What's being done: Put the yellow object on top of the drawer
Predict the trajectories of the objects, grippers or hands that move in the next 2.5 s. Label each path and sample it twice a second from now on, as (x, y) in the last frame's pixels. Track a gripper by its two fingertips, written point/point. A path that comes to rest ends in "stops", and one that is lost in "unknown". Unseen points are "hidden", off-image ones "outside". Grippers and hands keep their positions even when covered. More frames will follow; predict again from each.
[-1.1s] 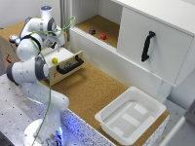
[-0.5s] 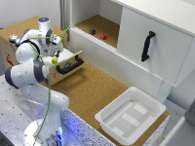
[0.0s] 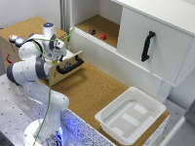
yellow cube: (55, 61) (54, 60) (53, 58) (53, 48) (50, 40) hidden
gripper: (60, 58)/(51, 56) (61, 59)/(53, 56) (56, 56)/(53, 55) (53, 45)/(49, 44) (52, 36)/(48, 36) (47, 31)/(43, 33)

